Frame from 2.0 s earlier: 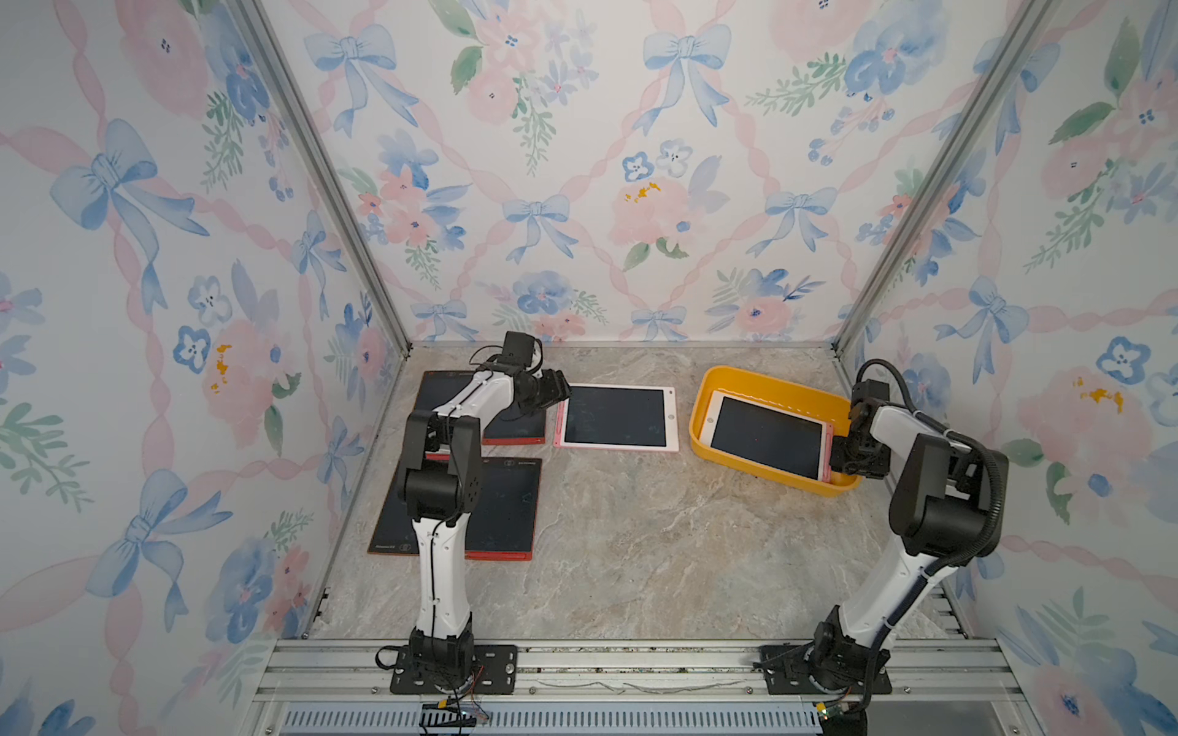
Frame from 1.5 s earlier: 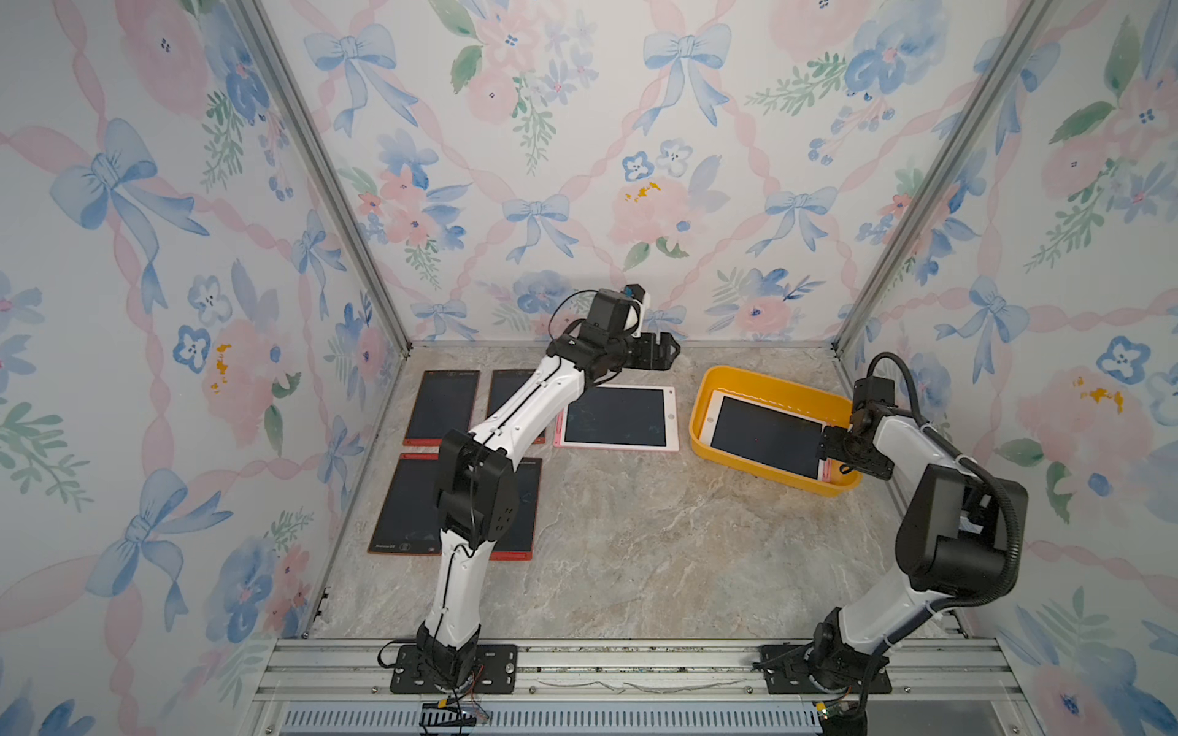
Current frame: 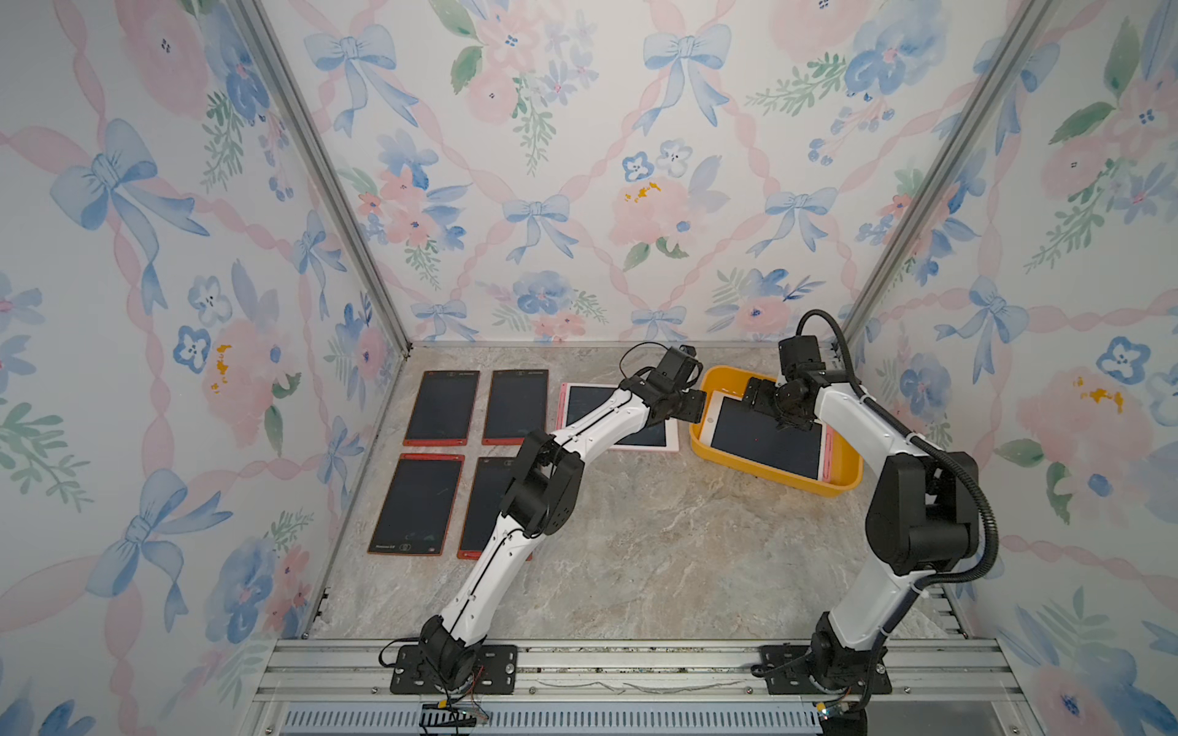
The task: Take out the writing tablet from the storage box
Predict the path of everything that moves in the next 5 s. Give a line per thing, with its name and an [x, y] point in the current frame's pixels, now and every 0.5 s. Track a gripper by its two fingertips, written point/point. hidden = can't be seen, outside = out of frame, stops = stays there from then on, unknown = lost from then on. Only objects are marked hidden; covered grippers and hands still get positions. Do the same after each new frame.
robot's left gripper: [676, 399]/[703, 406] [695, 418]/[701, 419] [696, 419]/[699, 419] [698, 420]/[701, 420] [698, 420]/[701, 420] [701, 419]/[704, 419] stops
robot's right gripper: [747, 402]/[789, 416] [775, 415]/[816, 434] [796, 426]/[837, 448] [808, 441]/[848, 466] [804, 449]/[842, 475] [797, 434]/[831, 462] [810, 442]/[849, 467] [805, 446]/[845, 467] [804, 449]/[844, 469] [799, 439]/[834, 461] [794, 436]/[829, 458]

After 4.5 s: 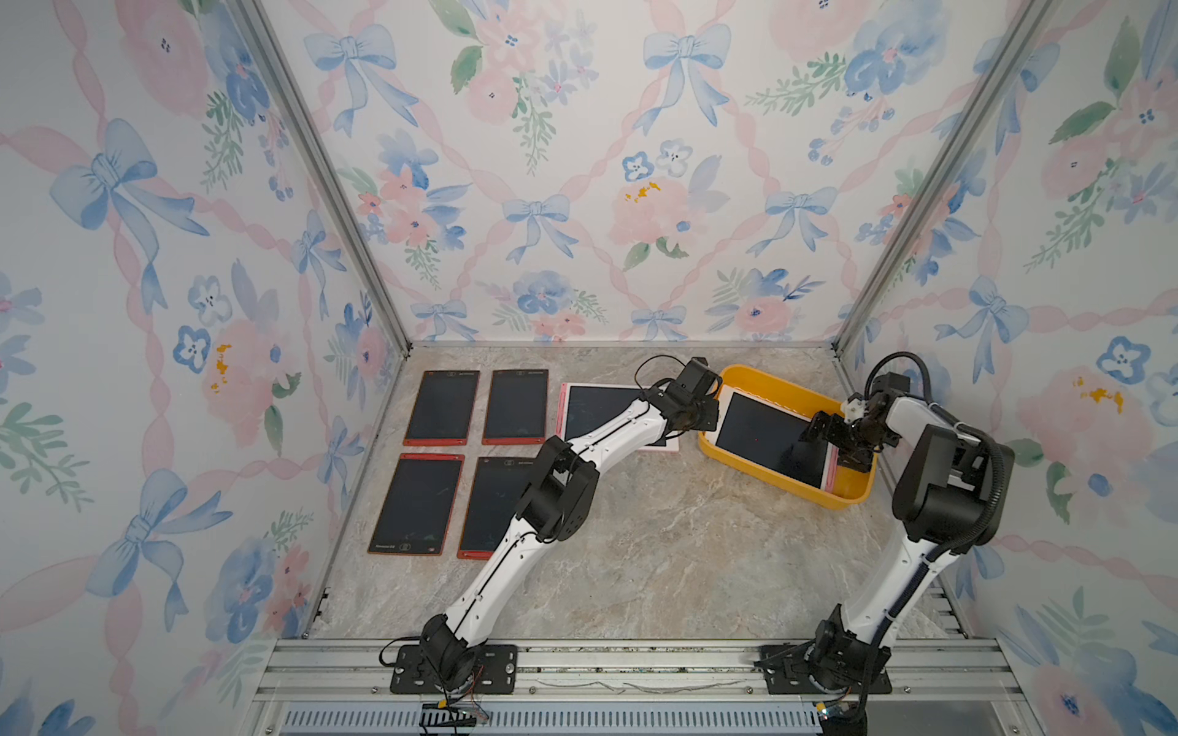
pink and white writing tablet: [775, 440] [771, 436] [760, 425] [744, 412] [744, 414] [742, 413] [748, 417] [757, 425] [766, 434] [769, 436] [759, 432]
robot's left gripper: [706, 414]/[709, 415] [705, 411]/[708, 411] [697, 407]/[700, 407] [695, 403]/[720, 403] [685, 396]/[716, 396] [689, 393]/[713, 393] stops
robot's right gripper: [799, 439]/[834, 461] [794, 436]/[829, 458] [786, 427]/[817, 450] [771, 419]/[799, 442] [770, 418]/[799, 440] [762, 413]/[791, 434] [759, 406]/[788, 426] [783, 414]/[820, 433] [798, 441]/[838, 461] [797, 443]/[835, 466] [788, 440]/[825, 463]

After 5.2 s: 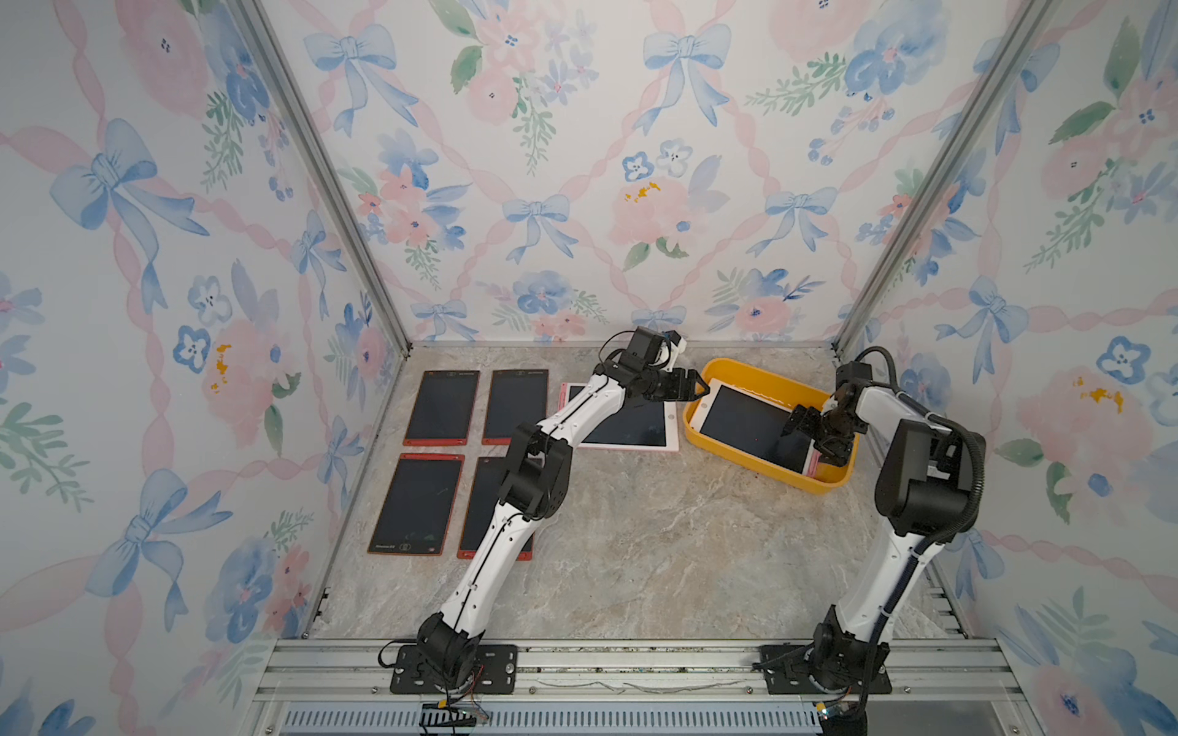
pink and white writing tablet: [755, 431] [749, 418] [740, 405] [723, 394] [721, 394] [720, 394] [720, 393] [718, 390] [720, 387] [716, 371] [688, 356]
robot's left gripper: [683, 391]/[709, 390] [681, 401]/[707, 400] [679, 400]/[706, 399] [678, 401]/[709, 399] [654, 379]/[682, 375] [666, 372]/[689, 368] [669, 376]/[686, 372] [678, 377]/[684, 375] [682, 376]/[683, 375] [678, 363]/[679, 362] [655, 330]/[656, 329]
robot's right gripper: [782, 435]/[817, 459] [771, 427]/[805, 450] [763, 418]/[794, 442] [746, 409]/[774, 433] [744, 406]/[775, 426] [742, 405]/[774, 424] [742, 401]/[775, 418] [741, 391]/[772, 409] [750, 381]/[779, 401] [774, 364]/[805, 385] [784, 369]/[814, 391]

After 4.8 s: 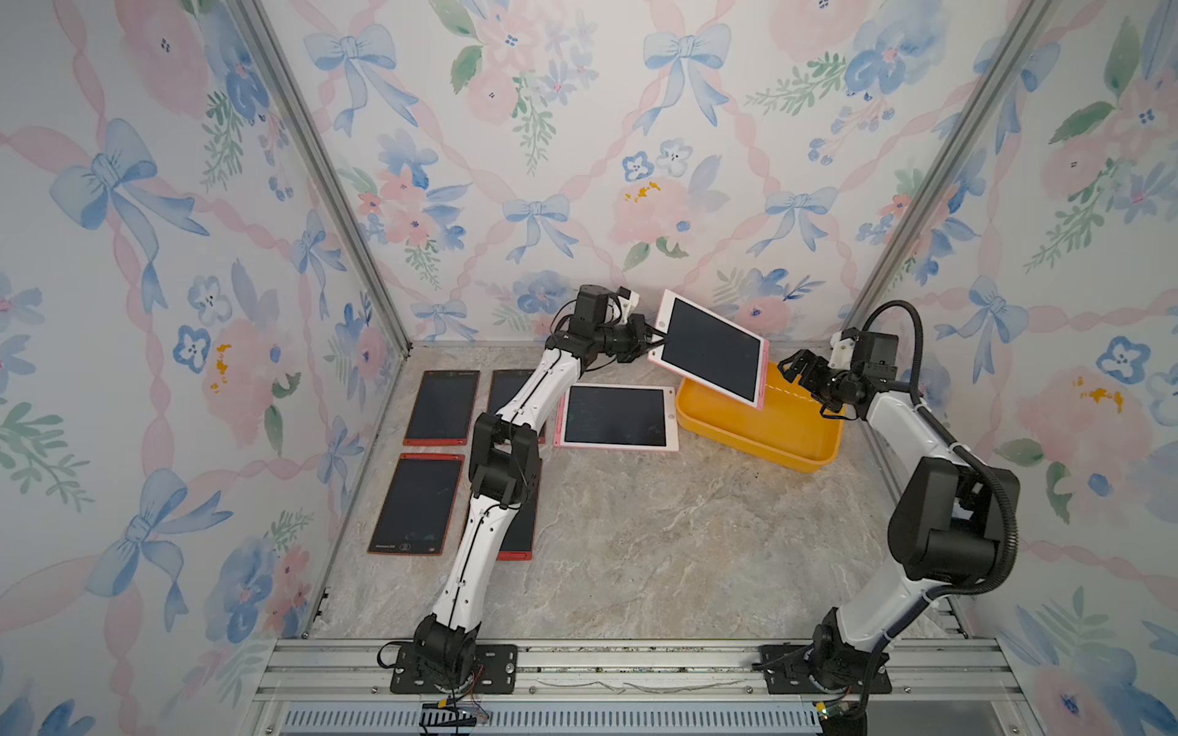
pink and white writing tablet: [709, 350] [657, 366] [628, 444] [615, 507] [617, 517] stops
yellow storage box: [758, 408] [758, 408] [758, 408] [758, 408] [758, 408] [758, 408] [758, 408] [758, 408] [759, 410] [776, 433] [790, 442]
robot's left gripper: [667, 339]/[668, 338] [608, 370]/[609, 369] [571, 458]/[571, 456] [561, 511]/[562, 510] [557, 525]/[560, 522] [557, 523]/[560, 519] [545, 534]/[559, 516] [522, 493]/[545, 475] [516, 456]/[543, 439] [512, 444]/[545, 426] [489, 421]/[528, 404]
robot's right gripper: [781, 365]/[811, 387] [789, 366]/[819, 389] [778, 365]/[808, 386] [765, 360]/[797, 379] [764, 365]/[797, 385] [763, 369]/[795, 388] [762, 372]/[794, 390] [768, 382]/[803, 401] [756, 417]/[793, 433] [797, 460]/[839, 481] [812, 451]/[856, 473]

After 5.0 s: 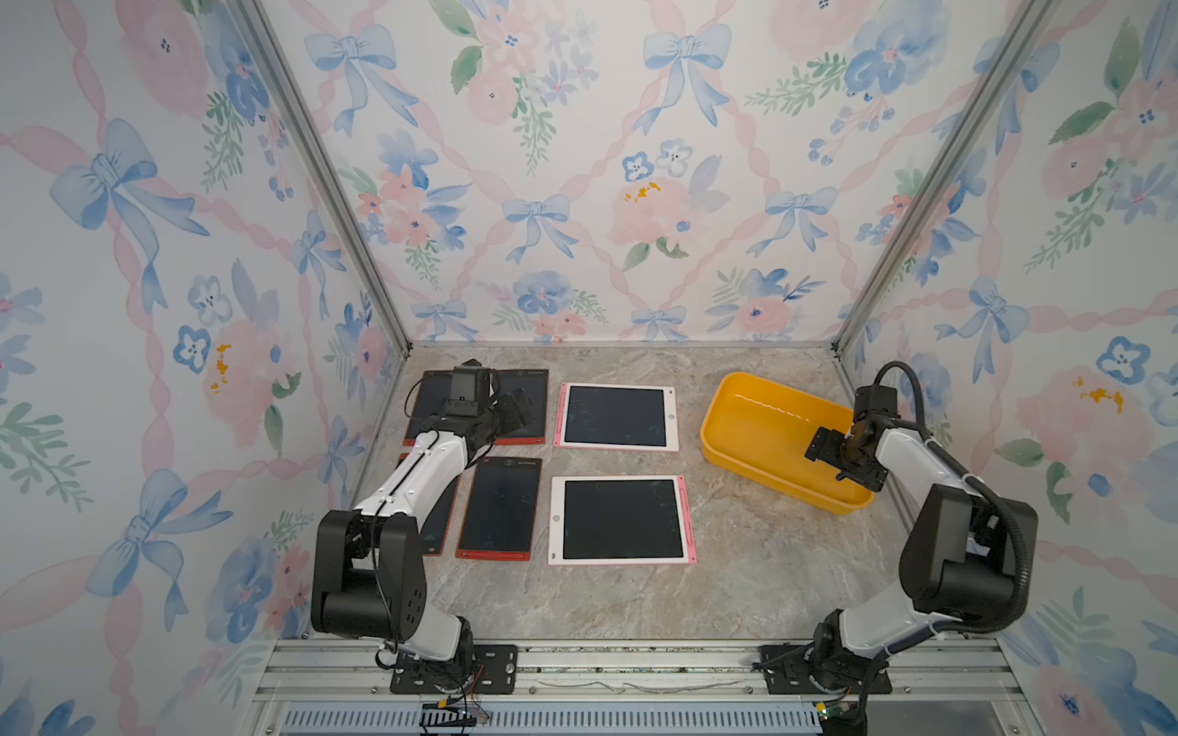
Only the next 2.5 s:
robot's left gripper: [491, 423]/[530, 406] [439, 408]/[487, 394] [426, 441]/[475, 427] [441, 449]/[490, 440] [451, 462]/[500, 456] [448, 451]/[496, 443]
robot's right gripper: [813, 455]/[857, 477] [839, 426]/[893, 447] [822, 459]/[874, 476] [811, 446]/[862, 461] [796, 465]/[847, 476] [765, 452]/[813, 454]

